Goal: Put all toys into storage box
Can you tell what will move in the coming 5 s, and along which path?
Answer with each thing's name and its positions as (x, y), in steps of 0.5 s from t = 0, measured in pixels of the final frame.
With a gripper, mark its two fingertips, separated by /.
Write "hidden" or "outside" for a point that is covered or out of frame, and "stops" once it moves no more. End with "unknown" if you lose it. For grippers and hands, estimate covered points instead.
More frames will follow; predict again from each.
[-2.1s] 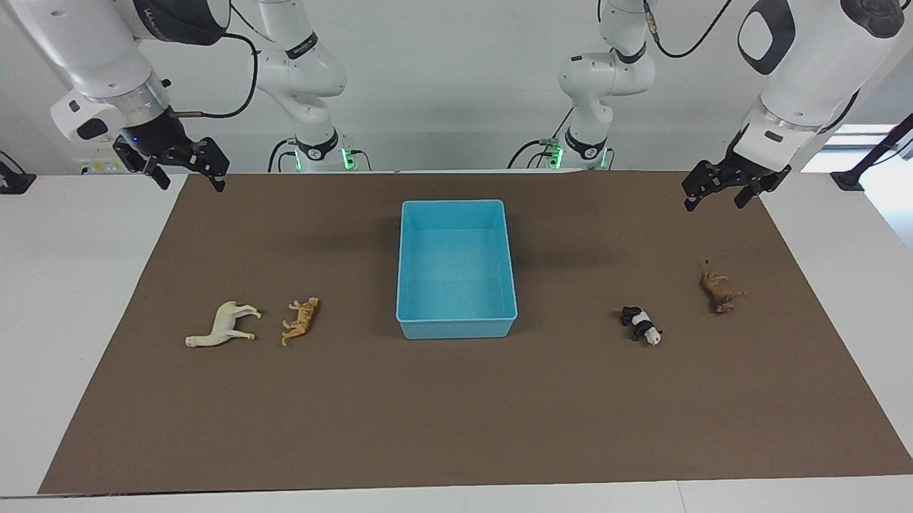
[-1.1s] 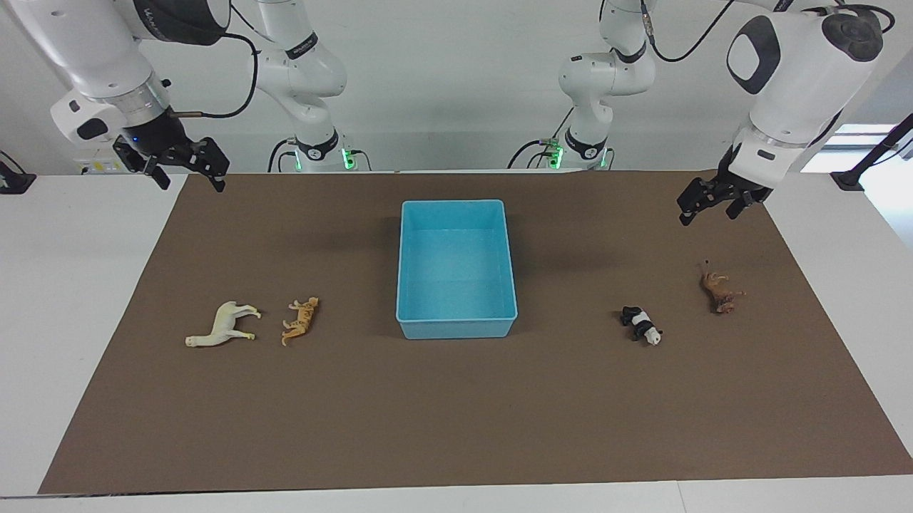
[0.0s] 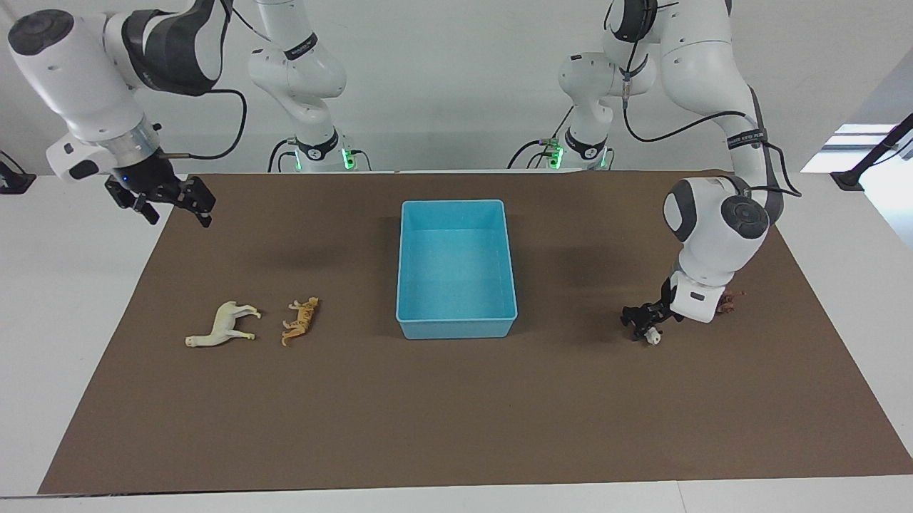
black and white toy panda: (642, 325) (642, 325) (642, 325) (622, 313) (589, 294) (516, 271) (474, 263) (453, 262) (452, 261) (452, 261) hidden
cream toy horse: (224, 325) (224, 325) (224, 325) (223, 325) (223, 326) (220, 319) (240, 311) (317, 296) (411, 273) (462, 266) (464, 289)
robot's left gripper: (642, 332)/(676, 319) (619, 330)/(652, 319) (619, 328)/(652, 317) (628, 327)/(646, 321) (607, 309)/(624, 298) (484, 271)/(503, 261) (473, 267)/(502, 254) (518, 272)/(551, 253) (656, 279)/(693, 269) (719, 282)/(754, 273) (741, 282)/(775, 272)
robot's right gripper: (157, 221)/(205, 224) (165, 285)/(209, 288) (181, 309)/(222, 312) (197, 324)/(236, 327) (217, 328)/(235, 330) (203, 320)/(222, 321) (233, 310)/(251, 313) (304, 300)/(321, 307) (422, 265)/(439, 272) (459, 269)/(476, 275) (451, 278)/(476, 288)

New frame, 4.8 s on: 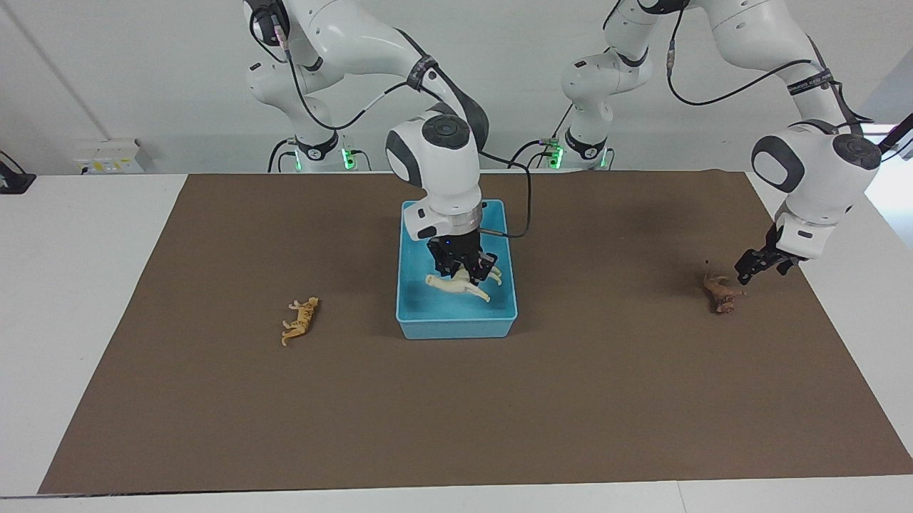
cream toy horse: (464, 282) (465, 302) stops
brown toy lion: (719, 292) (719, 292) (719, 292) (719, 292) (719, 292) (722, 292) (676, 285) (558, 268) (484, 269) (468, 274) (466, 274)
orange toy tiger: (300, 321) (300, 321) (300, 321) (300, 321) (300, 321) (300, 321) (299, 322) (296, 322) (310, 311) (370, 293) (441, 273)
robot's left gripper: (744, 282)/(780, 272) (731, 283)/(765, 274) (709, 287)/(744, 280) (698, 286)/(732, 280) (703, 287)/(721, 284) (709, 283)/(721, 280) (640, 280)/(651, 273) (493, 259)/(504, 253) (478, 264)/(500, 251) (517, 256)/(545, 234) (651, 228)/(685, 214)
robot's right gripper: (456, 280)/(474, 287) (424, 278)/(463, 291) (282, 302)/(329, 308) (266, 297)/(309, 300) (261, 303)/(302, 305) (274, 315)/(314, 317) (286, 324)/(324, 326) (297, 321)/(312, 322) (301, 307)/(315, 310) (361, 292)/(375, 296) (445, 265)/(459, 269)

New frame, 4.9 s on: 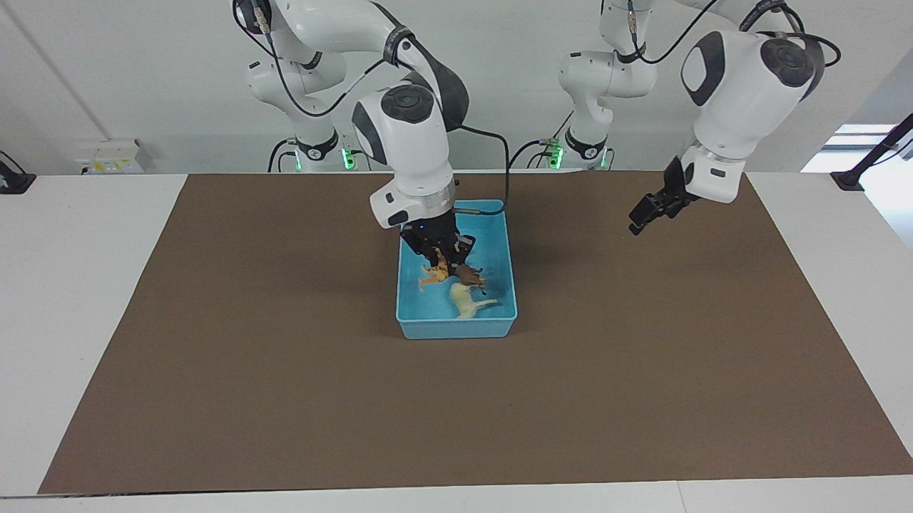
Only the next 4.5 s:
orange toy tiger: (437, 272) (461, 277) (438, 304) (421, 311) stops
robot's left gripper: (634, 231)/(665, 215) (691, 211)/(731, 204) (697, 195)/(740, 191) (691, 198)/(735, 195) (690, 198)/(734, 196) stops
robot's right gripper: (437, 268)/(451, 272) (460, 283)/(473, 287) (438, 301)/(452, 305) (412, 268)/(450, 278) (287, 266)/(336, 273) (181, 217)/(233, 225) (177, 202)/(227, 208) stops

